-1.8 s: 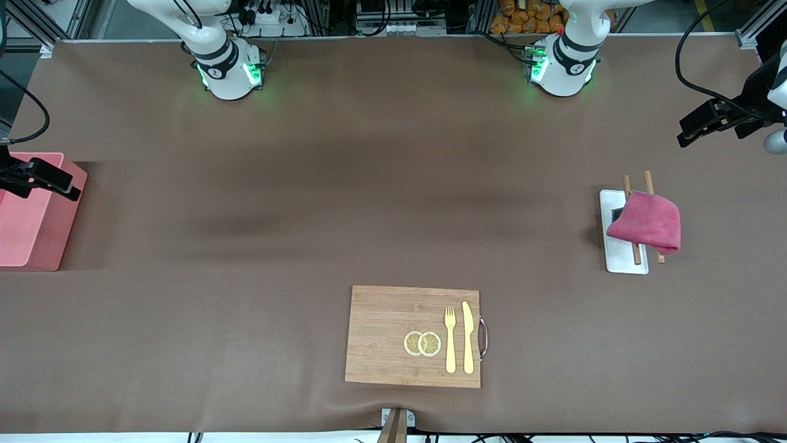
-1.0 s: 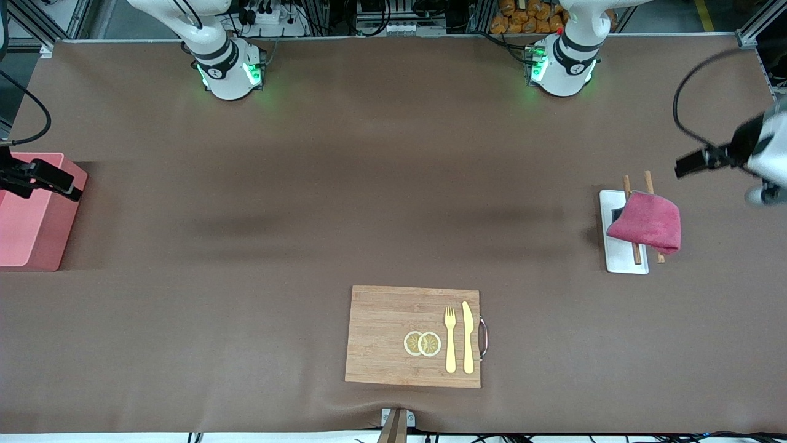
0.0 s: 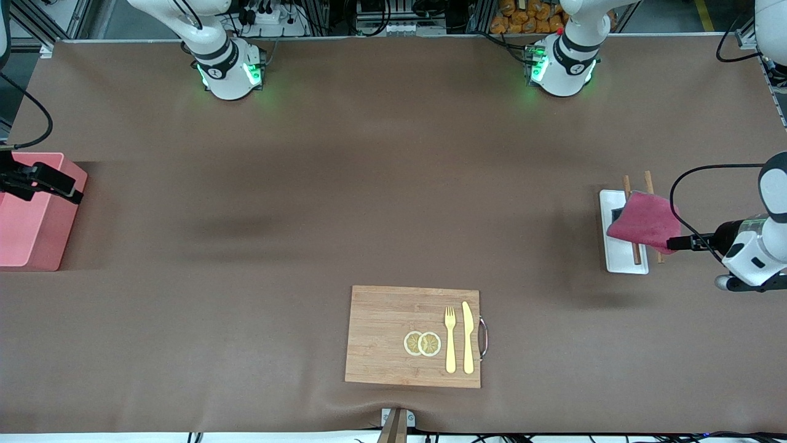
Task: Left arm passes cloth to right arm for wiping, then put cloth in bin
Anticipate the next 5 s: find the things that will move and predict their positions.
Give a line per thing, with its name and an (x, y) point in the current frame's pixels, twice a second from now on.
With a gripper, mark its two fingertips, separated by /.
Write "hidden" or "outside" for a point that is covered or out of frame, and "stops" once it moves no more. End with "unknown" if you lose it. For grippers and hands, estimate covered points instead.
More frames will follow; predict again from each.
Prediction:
pink cloth: (647, 223) (647, 223) (647, 223) (646, 229) (596, 229) (493, 212) (417, 200) (382, 193) (366, 188) stops
robot's left gripper: (670, 245)/(707, 243) (660, 244)/(696, 247) (663, 243)/(679, 246) (669, 245)/(671, 246) (633, 235)/(634, 235) (502, 207)/(503, 206) (418, 194)/(419, 193) (386, 185)/(387, 184) (370, 179)/(371, 178) stops
robot's right gripper: (33, 197)/(78, 200) (29, 196)/(74, 200) (25, 196)/(71, 200) (22, 197)/(67, 201) (17, 197)/(62, 201) (20, 208)/(60, 219) (113, 187)/(127, 221) (213, 190)/(223, 229) (285, 185)/(294, 225) (328, 164)/(338, 205) (359, 157)/(369, 196)

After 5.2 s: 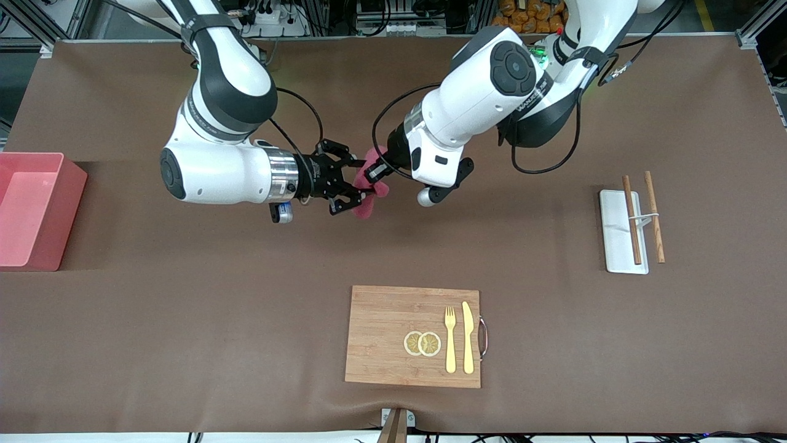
pink cloth: (368, 187) (365, 196) (342, 207) (319, 236) (262, 245) (205, 254) (119, 250) (118, 245) (185, 246) (238, 245) (213, 246)
robot's left gripper: (368, 177)/(369, 176) (366, 180)/(371, 177) (369, 195)/(394, 173) (479, 226)/(509, 200) (584, 242)/(618, 222) (589, 247)/(623, 228) stops
robot's right gripper: (366, 163)/(373, 191) (369, 180)/(369, 184) (341, 197)/(342, 201) (321, 224)/(323, 227) (310, 235)/(311, 238) (210, 243)/(212, 244) (114, 239)/(116, 240) (111, 235)/(113, 236) (173, 237)/(175, 238) (255, 231)/(258, 233) (215, 238)/(218, 240)

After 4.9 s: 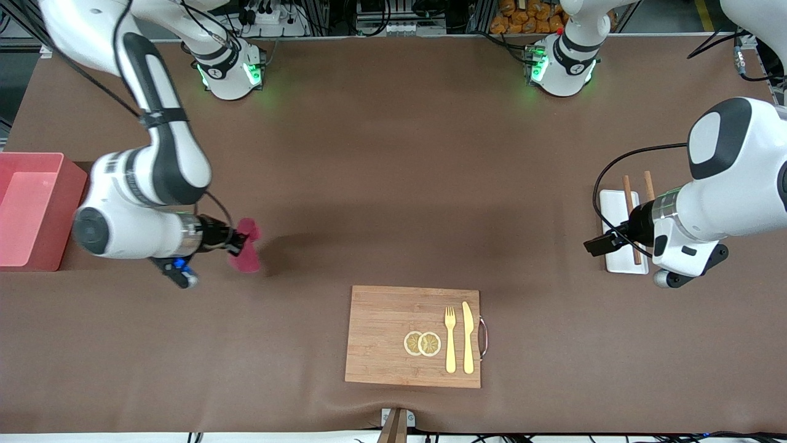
pink cloth: (245, 246) (114, 244) (9, 221) hidden (18, 223) stops
robot's left gripper: (588, 247)/(622, 228) (582, 245)/(617, 227) (572, 241)/(607, 225) (581, 239)/(616, 222) (610, 223)/(652, 211) (643, 200)/(690, 192) (672, 169)/(725, 164) (667, 153)/(718, 147) (662, 146)/(712, 139) (659, 145)/(708, 137) (653, 139)/(700, 130)
robot's right gripper: (240, 235)/(242, 237) (105, 232)/(108, 233) outside outside outside outside outside/(25, 218) (34, 202)/(76, 209) (48, 178)/(89, 188) (52, 180)/(92, 190) (54, 181)/(95, 190)

